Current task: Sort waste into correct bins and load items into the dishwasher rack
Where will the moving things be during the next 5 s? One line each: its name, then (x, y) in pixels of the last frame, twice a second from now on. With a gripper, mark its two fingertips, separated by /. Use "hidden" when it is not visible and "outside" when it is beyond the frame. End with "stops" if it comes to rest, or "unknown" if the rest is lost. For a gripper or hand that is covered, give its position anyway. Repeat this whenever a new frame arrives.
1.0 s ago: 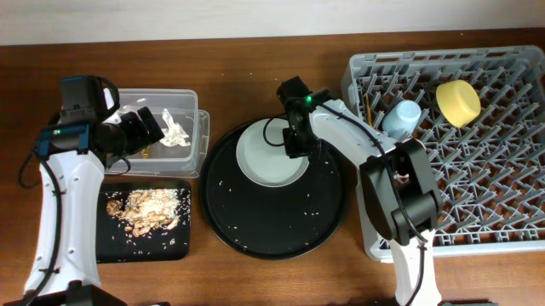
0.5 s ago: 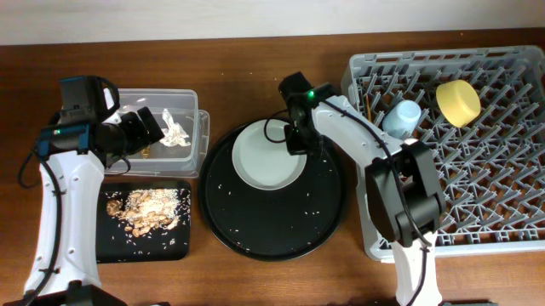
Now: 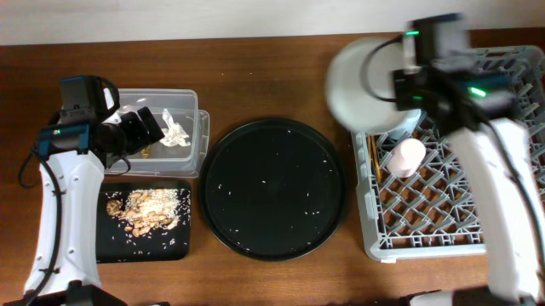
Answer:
pale grey plate: (369, 85) (465, 101) (477, 111) (465, 121) (463, 134) (462, 147) (462, 152) stops
robot's right gripper: (419, 81)/(420, 81) (522, 90)/(522, 90) (522, 95)/(523, 95) (488, 101)/(502, 97) (460, 94)/(511, 80) (413, 69)/(455, 66) (408, 68)/(449, 65) (404, 81)/(455, 63) (434, 253)/(511, 209) (401, 179)/(449, 170) (384, 182)/(426, 182)

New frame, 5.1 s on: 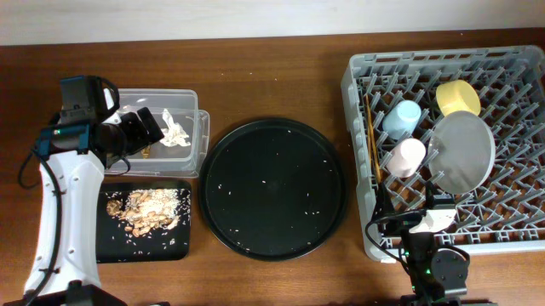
robot's left gripper: (119, 152)/(157, 129) (119, 152)/(157, 129) (119, 152)/(157, 129) (117, 150)/(156, 127) (112, 173)/(162, 157) (134, 193)/(178, 187) (141, 186)/(182, 185) (144, 195)/(187, 193) stops

